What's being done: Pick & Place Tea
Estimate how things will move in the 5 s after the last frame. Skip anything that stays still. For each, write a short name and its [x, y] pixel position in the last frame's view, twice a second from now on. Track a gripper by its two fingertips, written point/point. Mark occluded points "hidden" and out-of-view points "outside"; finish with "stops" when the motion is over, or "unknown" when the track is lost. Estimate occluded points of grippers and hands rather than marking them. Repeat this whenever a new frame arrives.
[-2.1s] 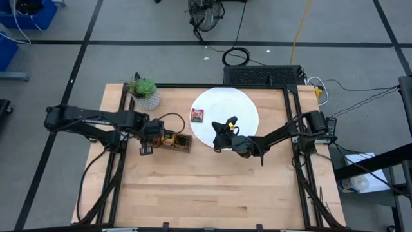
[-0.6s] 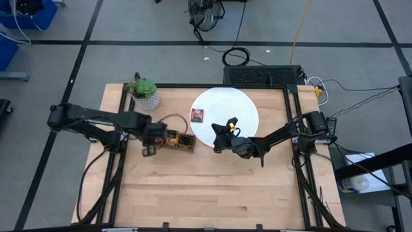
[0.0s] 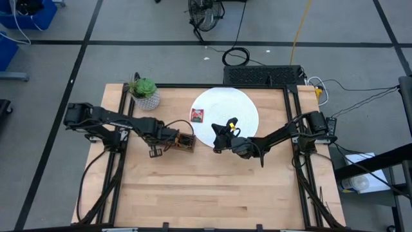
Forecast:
red tea bag: [197, 115] [197, 115] [197, 115] [197, 115] [195, 114] [194, 114] [184, 117] [166, 128] [155, 135] stops
robot's left gripper: [154, 141]/[154, 141] [155, 140]/[156, 142] [181, 117]/[182, 120] [197, 108]/[197, 115] [200, 109]/[199, 116] [198, 111]/[198, 112] [193, 106]/[193, 106] [170, 122]/[170, 122] [157, 134]/[157, 134] [152, 133]/[152, 133] [151, 132]/[151, 133]
robot's right gripper: [211, 124]/[211, 124] [208, 125]/[208, 125] [204, 126]/[206, 122] [208, 130]/[210, 125] [212, 133]/[214, 127] stops

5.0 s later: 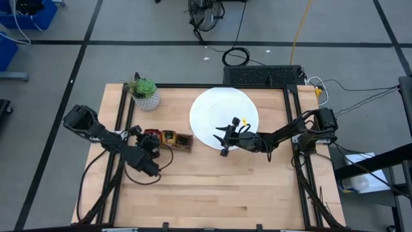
red tea bag: [152, 135] [152, 135] [154, 134] [153, 135] [152, 145] [152, 158] [153, 162] stops
robot's left gripper: [151, 132]/[151, 133] [149, 130]/[152, 134] [146, 126]/[149, 130] [142, 127]/[145, 129] [142, 151]/[144, 155] [141, 164]/[141, 167] [143, 170]/[143, 173] [156, 184]/[156, 184] [145, 171]/[147, 181] [141, 154]/[142, 165] [146, 157]/[144, 167]

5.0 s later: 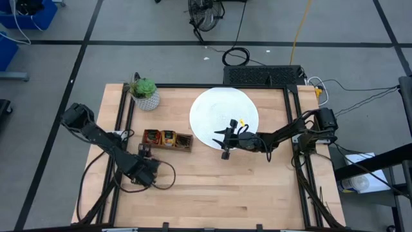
red tea bag: [153, 162] [156, 157] [162, 160] [159, 150] [156, 139] [160, 136] [170, 122] [177, 117] [182, 119] stops
robot's left gripper: [146, 157]/[144, 167] [152, 156]/[150, 164] [156, 161]/[156, 162] [159, 157]/[159, 157] [149, 145]/[149, 145] [150, 139]/[150, 139] [170, 129]/[170, 129] [179, 120]/[179, 120] stops
robot's right gripper: [211, 138]/[213, 132] [212, 138]/[213, 132] [212, 137]/[213, 132] [212, 137]/[213, 132] [212, 137]/[213, 132] [212, 138]/[214, 132] [207, 138]/[208, 132] [190, 130]/[191, 124] [189, 127]/[189, 121] [186, 124]/[187, 119] [187, 121]/[187, 121]

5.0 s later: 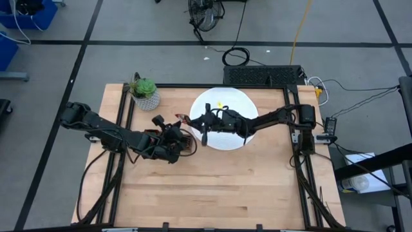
red tea bag: [183, 119] [193, 124] [204, 139] [204, 146] [203, 146] [203, 146] [200, 145] [182, 134] [162, 137] [153, 137] [154, 138]
robot's left gripper: [182, 121]/[182, 121] [185, 130]/[186, 131] [203, 145]/[203, 148] [205, 136]/[205, 146] [208, 137]/[208, 145] [207, 140]/[207, 146] [202, 142]/[202, 142] [184, 132]/[184, 132] [162, 134]/[162, 134] [151, 134]/[151, 134] [157, 138]/[157, 138]
robot's right gripper: [187, 121]/[187, 121] [197, 125]/[197, 125] [209, 142]/[209, 142] [208, 147]/[208, 147] [209, 147]/[209, 147] [209, 147]/[209, 147] [209, 146]/[209, 146] [209, 143]/[209, 143] [209, 138]/[209, 138] stops

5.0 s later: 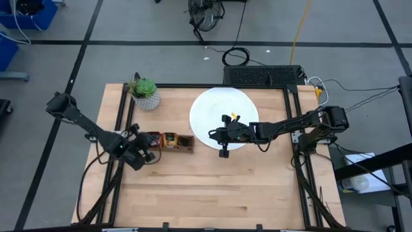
robot's left gripper: [157, 138]/[157, 138] [157, 137]/[157, 137] [160, 138]/[160, 139] [161, 137]/[163, 142] [164, 144]/[166, 151] [156, 148]/[156, 148] [158, 148]/[158, 148] [156, 146]/[156, 146] [153, 145]/[153, 145] [155, 146]/[155, 147] [169, 135]/[169, 137]

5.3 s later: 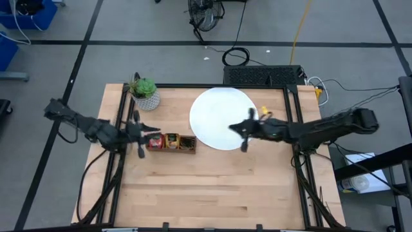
robot's left gripper: [164, 131]/[164, 134] [152, 125]/[152, 128] stops
robot's right gripper: [225, 128]/[225, 127] [250, 123]/[250, 122] [254, 133]/[254, 133] [254, 137]/[254, 137] stops

